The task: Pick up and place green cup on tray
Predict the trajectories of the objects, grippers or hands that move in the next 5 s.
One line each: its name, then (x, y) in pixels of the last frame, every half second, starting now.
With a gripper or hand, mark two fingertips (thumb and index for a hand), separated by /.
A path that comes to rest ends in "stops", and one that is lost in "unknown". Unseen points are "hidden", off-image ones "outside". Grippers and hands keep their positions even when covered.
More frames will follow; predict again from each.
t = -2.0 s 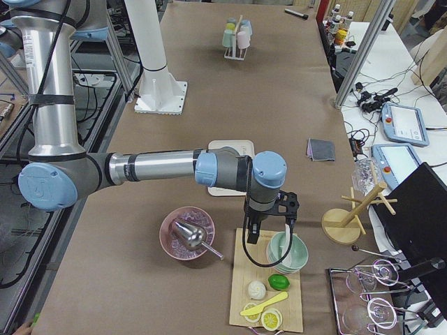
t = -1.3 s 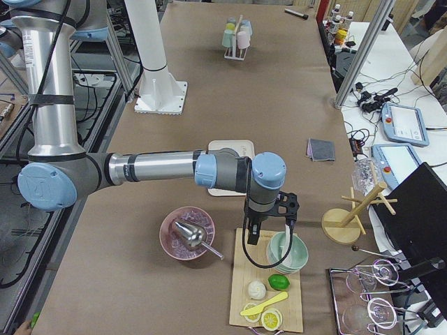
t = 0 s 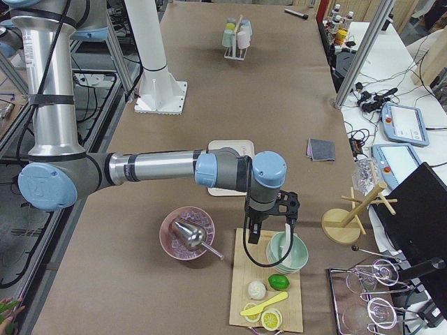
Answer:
human hand: (2, 304)/(23, 307) (6, 312)/(25, 313) (14, 312)/(31, 319) (15, 312)/(32, 318) (16, 313)/(33, 318) (17, 312)/(34, 316) (18, 312)/(35, 315) stops
robot's left gripper: outside outside outside outside outside/(240, 3) (240, 6)/(232, 14) (234, 12)/(222, 20) (228, 12)/(216, 20) (226, 14)/(215, 20) (224, 22)/(215, 23) (220, 30)/(213, 29)
robot's right gripper: (255, 214)/(252, 239) (255, 213)/(253, 239) (256, 212)/(254, 237) (257, 205)/(254, 229) (257, 196)/(253, 218) (255, 190)/(252, 211) (252, 184)/(250, 205) (250, 185)/(248, 205) (247, 189)/(245, 209) (243, 184)/(241, 202) (242, 181)/(240, 198)

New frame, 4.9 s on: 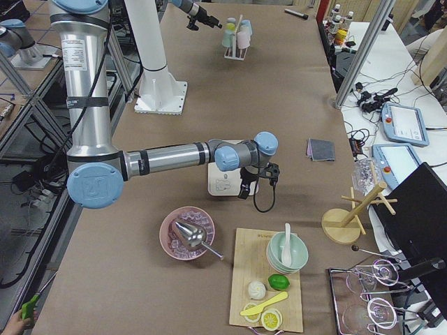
green cup: (228, 38) (228, 38) (228, 38) (228, 38) (228, 38) (228, 38) (228, 38) (228, 36) (229, 34) (230, 32) (231, 30)
robot's left gripper: (220, 29)/(213, 28) (217, 36)/(212, 33) (217, 40)/(214, 35) (221, 41)/(218, 35) (225, 42)/(222, 35) (228, 41)/(225, 35) (229, 44)/(226, 37) (230, 43)/(228, 38) (231, 42)/(229, 37) (232, 41)/(230, 36) (232, 39)/(231, 34)
robot's right gripper: (242, 180)/(240, 198) (241, 186)/(239, 203) (241, 186)/(239, 201) (242, 190)/(240, 203) (242, 192)/(240, 202) (241, 193)/(240, 201) stops

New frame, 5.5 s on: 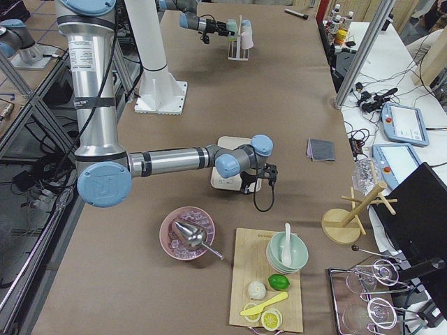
green cup: (232, 28) (233, 26) (233, 19) (234, 15) (236, 14) (238, 12) (238, 22) (238, 38) (243, 46) hidden hidden
cream rectangular tray: (239, 164) (242, 160) (245, 153) (247, 137) (248, 117) (250, 98) (247, 90) (242, 88) (239, 92) stops
robot's left gripper: (233, 35)/(232, 30) (234, 31)/(232, 27) (234, 24)/(233, 20) (238, 14)/(237, 11) (242, 7)/(240, 10) (242, 6)/(239, 14) (241, 17)/(236, 28) (242, 38)/(236, 48) (246, 44)/(239, 54) (255, 57)/(248, 66) (258, 71)/(250, 79)
robot's right gripper: (242, 191)/(242, 192) (246, 185)/(245, 186) (249, 177)/(249, 177) (251, 161)/(250, 162) (259, 134)/(259, 135) (257, 114)/(257, 114) (247, 103)/(247, 104) (244, 103)/(244, 104) (245, 103)/(245, 109) (248, 99)/(248, 113) (253, 108)/(254, 122)

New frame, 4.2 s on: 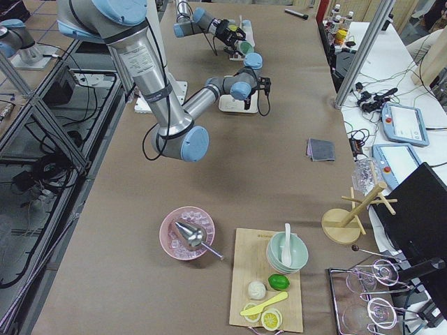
green cup: (245, 48) hidden hidden hidden (244, 80) (243, 83) stops
robot's left gripper: (249, 47)/(242, 56) (258, 64)/(251, 72) (256, 74)/(248, 80) (251, 78)/(242, 83) (249, 82)/(240, 86) (247, 87)/(239, 91) (247, 88)/(238, 92) stops
robot's right gripper: (246, 101)/(246, 110) (250, 102)/(250, 117) (253, 111)/(255, 125) (249, 120)/(253, 137) (253, 147)/(257, 166) (260, 176)/(264, 198) (262, 199)/(265, 222) (262, 207)/(263, 230) (261, 208)/(261, 232) (260, 209)/(259, 233) (255, 210)/(255, 235)

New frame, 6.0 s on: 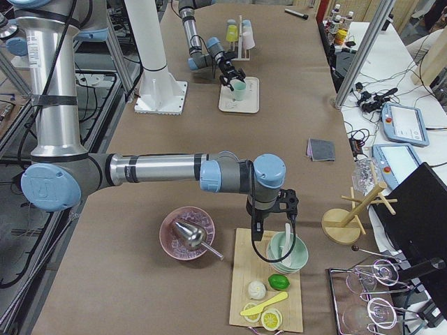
robot's left gripper: (244, 87)/(233, 92) (246, 83)/(233, 89) (262, 63)/(250, 70) (294, 26)/(285, 38) (304, 4)/(298, 18) outside outside outside outside (246, 2)/(249, 6) (245, 4)/(247, 9)

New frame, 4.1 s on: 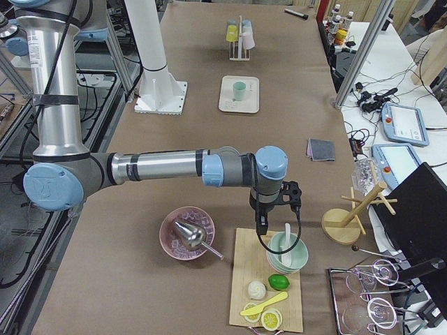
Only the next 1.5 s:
robot's left gripper: outside (246, 3)/(248, 7) stops

